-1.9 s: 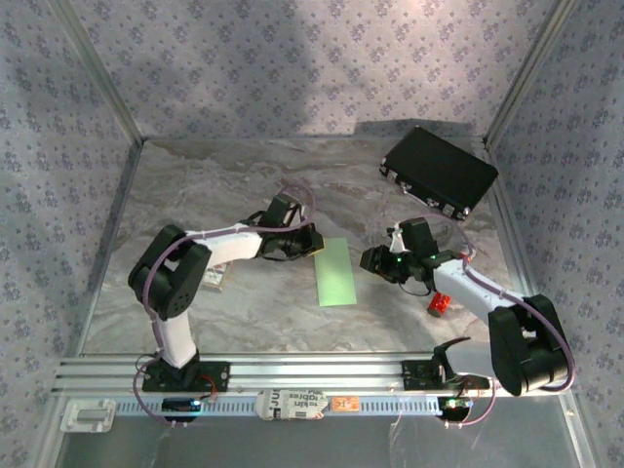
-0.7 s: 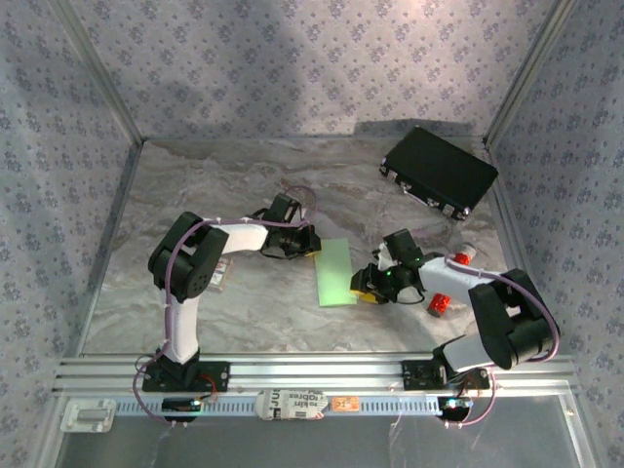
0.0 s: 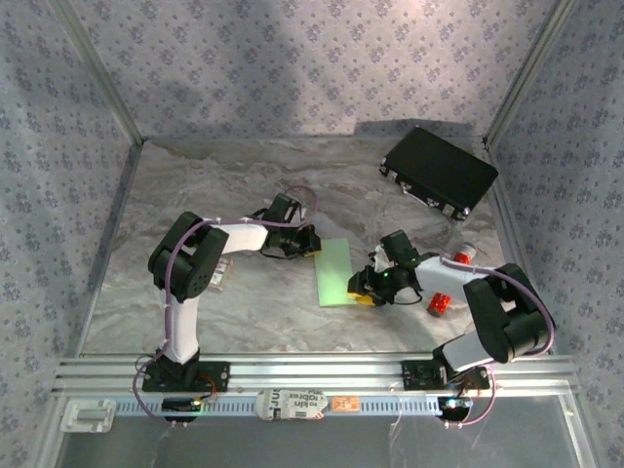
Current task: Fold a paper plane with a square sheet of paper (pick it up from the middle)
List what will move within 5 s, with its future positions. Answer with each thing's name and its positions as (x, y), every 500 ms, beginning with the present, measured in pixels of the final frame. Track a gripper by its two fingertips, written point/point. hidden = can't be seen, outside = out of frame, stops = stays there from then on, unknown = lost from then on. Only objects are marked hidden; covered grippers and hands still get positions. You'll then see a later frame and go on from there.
robot's left gripper: (320, 250)/(320, 250) (320, 250)/(320, 250) (321, 250)/(322, 250) (325, 247)/(326, 246) (324, 250)/(324, 249) (324, 249)/(324, 249) (324, 249)/(324, 249) (324, 249)/(324, 249) (324, 249)/(325, 249) (324, 249)/(326, 248) (319, 236)/(330, 230)
robot's right gripper: (348, 293)/(356, 299) (345, 290)/(354, 296) (349, 295)/(359, 301) (349, 299)/(359, 305) (347, 296)/(357, 303) (350, 297)/(360, 304) (347, 295)/(356, 301) (343, 284)/(353, 292) (341, 277)/(350, 283) (345, 280)/(348, 283) (347, 279)/(347, 279)

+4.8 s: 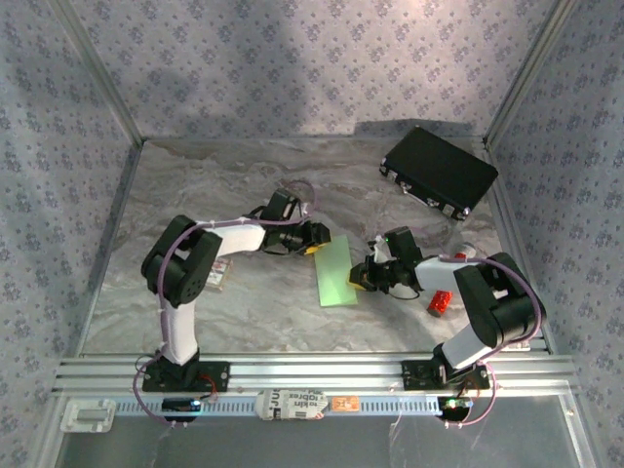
robot's left gripper: (321, 246)/(330, 241) (316, 240)/(327, 236) (320, 261)/(333, 264) (330, 287)/(348, 305) (331, 282)/(348, 306) (332, 281)/(347, 303) (335, 283)/(344, 296) (337, 290)/(337, 291) (330, 283)/(330, 283) stops
robot's right gripper: (347, 280)/(347, 281) (343, 275)/(347, 278) (345, 266)/(347, 268) (343, 265)/(346, 267) (343, 264)/(346, 267) (343, 263)/(345, 266) (343, 263)/(346, 266) (343, 263)/(346, 266) (344, 263)/(347, 266) (349, 267)/(354, 271) (345, 280)/(347, 282)

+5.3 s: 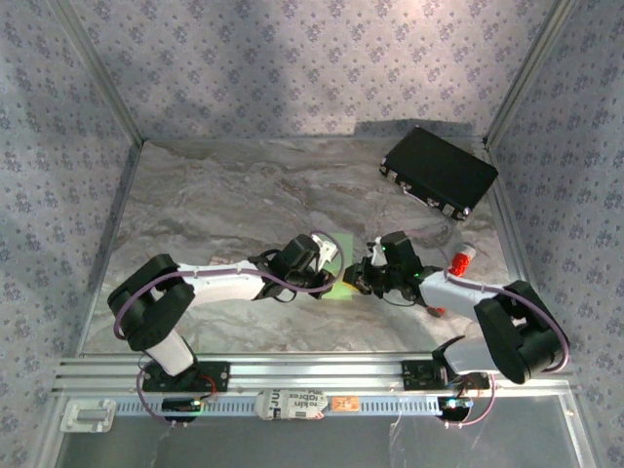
robot's left gripper: (332, 281)/(333, 281) (330, 278)/(332, 279) (330, 276)/(333, 277) (330, 276)/(334, 277) (334, 273)/(337, 275) (335, 274)/(335, 274) (335, 274)/(335, 274) (337, 270)/(337, 270) (341, 271)/(341, 271) (341, 270)/(341, 270) (336, 272)/(336, 272)
robot's right gripper: (341, 280)/(342, 281) (338, 276)/(339, 277) (338, 276)/(340, 277) (338, 275)/(339, 276) (338, 275)/(339, 276) (338, 276)/(340, 277) (344, 288)/(345, 289) stops

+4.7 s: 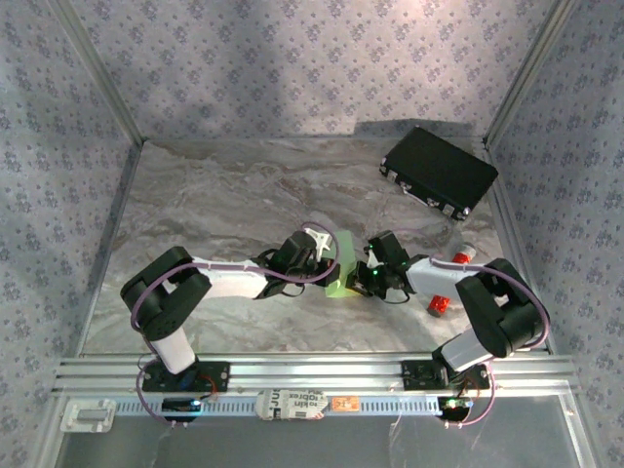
robot's left gripper: (340, 270)/(340, 270) (334, 271)/(334, 271) (331, 271)/(331, 271) stops
robot's right gripper: (347, 287)/(349, 288) (347, 287)/(349, 288) (348, 287)/(349, 288) (348, 287)/(349, 288) (348, 287)/(349, 288) (348, 287)/(349, 288) (348, 287)/(349, 288) (348, 287)/(349, 288) (350, 281)/(351, 282) (339, 266)/(339, 266) (335, 268)/(335, 268)

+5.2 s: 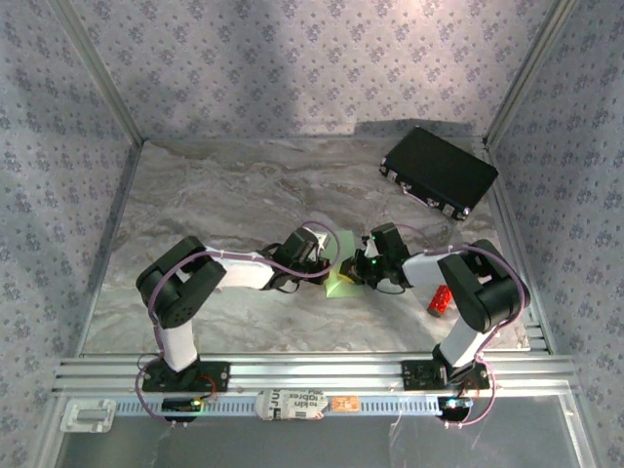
robot's left gripper: (328, 270)/(328, 270) (329, 270)/(329, 270) (329, 270)/(329, 270) (328, 269)/(328, 269) (328, 269)/(328, 269) (328, 269)/(328, 269) (328, 269)/(329, 269) (323, 258)/(328, 259) (342, 279)/(342, 279) (345, 284)/(345, 284) (340, 290)/(340, 290)
robot's right gripper: (339, 273)/(339, 273) (342, 260)/(342, 260) (346, 264)/(346, 264) (353, 257)/(353, 257) (360, 256)/(360, 256) (342, 262)/(342, 262) (344, 270)/(345, 270) stops

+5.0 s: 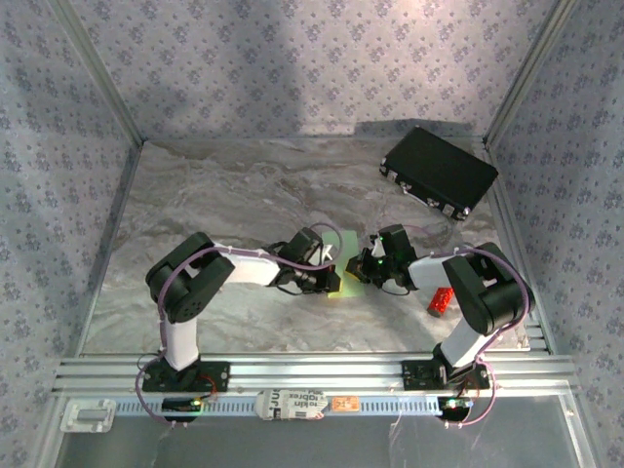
robot's left gripper: (340, 290)/(340, 290) (332, 294)/(332, 294) (325, 295)/(325, 295) (340, 282)/(340, 282) (337, 286)/(337, 286) (337, 286)/(337, 286) (337, 286)/(337, 286) (337, 286)/(337, 286) (342, 280)/(342, 280) (345, 280)/(345, 280) (340, 284)/(341, 284)
robot's right gripper: (346, 270)/(346, 270) (346, 270)/(346, 270) (346, 270)/(346, 270) (346, 270)/(346, 270) (344, 266)/(345, 267) (343, 274)/(343, 274) (359, 258)/(359, 258) (346, 260)/(346, 260) (349, 268)/(349, 268) stops

